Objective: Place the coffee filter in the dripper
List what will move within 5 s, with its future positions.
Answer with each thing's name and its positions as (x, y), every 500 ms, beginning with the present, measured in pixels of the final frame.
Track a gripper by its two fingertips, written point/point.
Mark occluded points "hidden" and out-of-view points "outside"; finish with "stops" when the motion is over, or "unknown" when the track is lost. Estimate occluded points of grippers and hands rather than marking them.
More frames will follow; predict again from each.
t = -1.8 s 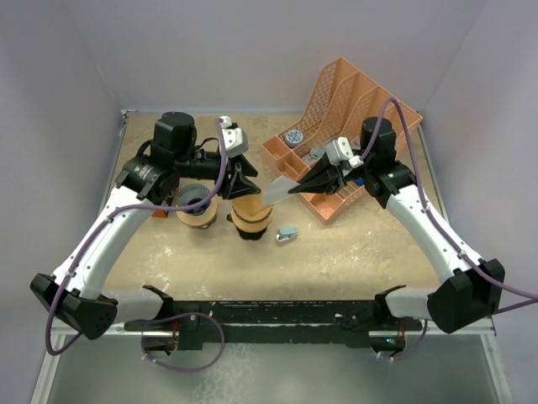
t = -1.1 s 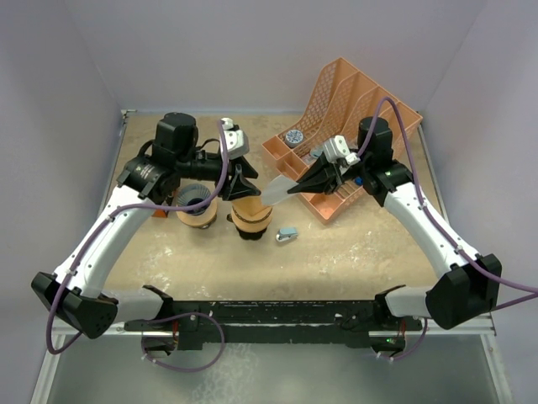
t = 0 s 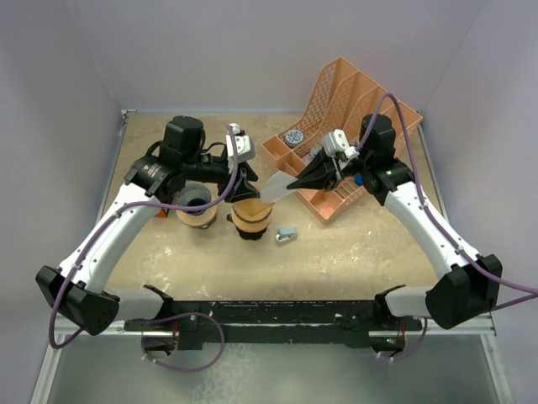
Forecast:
white paper coffee filter: (277, 187) (277, 185) (277, 183) (277, 180) stops
robot's left gripper: (259, 179)/(261, 194) (260, 179)/(262, 194) (260, 179)/(263, 194) (261, 178)/(263, 193) (258, 173)/(262, 188) (259, 174)/(262, 189) (258, 176)/(261, 191) (258, 173)/(262, 188) (257, 171)/(261, 186) stops
robot's right gripper: (286, 186)/(286, 185) (286, 184)/(286, 183) (285, 179)/(285, 178) (285, 178)/(285, 177) (286, 175)/(286, 174) (286, 175)/(286, 174) (286, 174)/(286, 173) (286, 176)/(286, 175) stops

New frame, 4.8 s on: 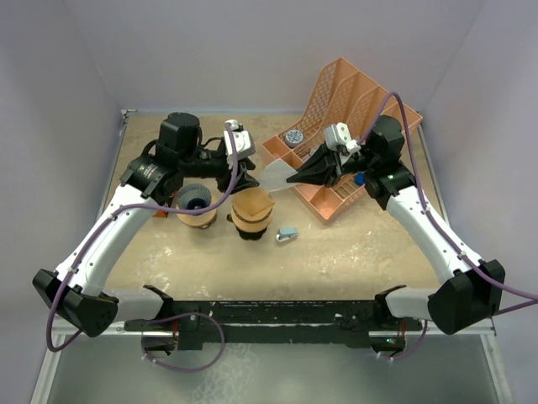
white paper coffee filter: (277, 175) (277, 177) (277, 179) (277, 179) (277, 179) (277, 178) (277, 178) (275, 178) (276, 180) (278, 183) (278, 186)
robot's left gripper: (256, 167)/(260, 182) (257, 171)/(259, 186) (259, 173)/(261, 188) (258, 174)/(261, 189) (258, 176)/(260, 190) (258, 176)/(261, 191) (258, 177)/(261, 191) (260, 177)/(262, 192) (260, 178)/(262, 189) (263, 182)/(263, 188) (261, 190)/(261, 194)

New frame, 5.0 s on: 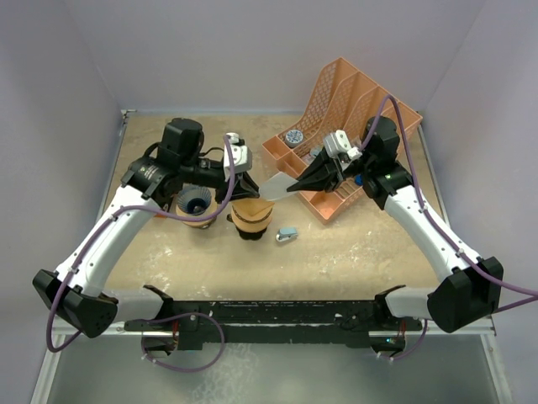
white paper coffee filter: (277, 187) (278, 188) (279, 189) (280, 189) (280, 190) (279, 190) (280, 190) (284, 187) (292, 183) stops
robot's left gripper: (261, 190)/(261, 195) (261, 179)/(262, 194) (261, 182)/(263, 198) (263, 184)/(264, 198) (266, 187)/(266, 201) (271, 183)/(271, 193) (280, 185)/(280, 188) (282, 185)/(283, 186) (268, 182)/(271, 191) (275, 188)/(278, 199) (287, 188)/(287, 189)
robot's right gripper: (287, 188)/(286, 187) (289, 191)/(289, 190) (288, 188)/(288, 187) (287, 184)/(287, 184) (287, 185)/(287, 185) (287, 185)/(287, 185) (286, 185)/(286, 184) (288, 183)/(288, 182) (302, 180)/(302, 180) stops

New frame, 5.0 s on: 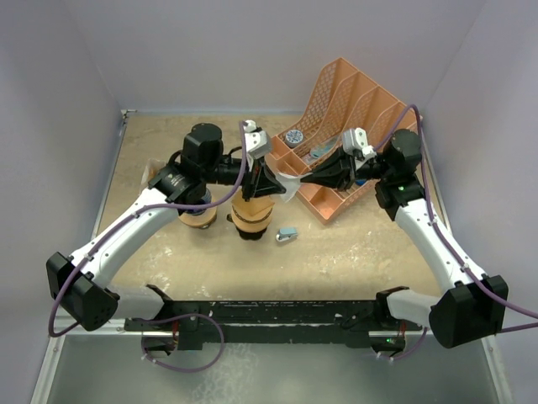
robot's left gripper: (286, 188)/(286, 189) (290, 182)/(291, 183) (273, 190)/(276, 208) (271, 185)/(273, 197) (274, 182)/(276, 192) (278, 180)/(280, 188) (280, 179)/(281, 185) (281, 189)/(281, 195) (277, 201)/(275, 211) (276, 194)/(275, 204) (278, 187)/(278, 191)

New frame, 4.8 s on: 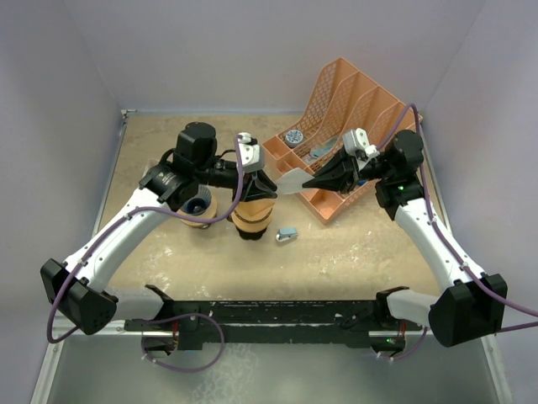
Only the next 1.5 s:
white paper coffee filter: (293, 181) (293, 175) (291, 166) (289, 163)
robot's left gripper: (278, 188)/(278, 194) (275, 181)/(276, 183) (272, 172)/(273, 174) (272, 172)/(273, 173)
robot's right gripper: (302, 183)/(302, 182) (302, 180)/(302, 179) (297, 167)/(297, 166) (297, 165)/(297, 165)

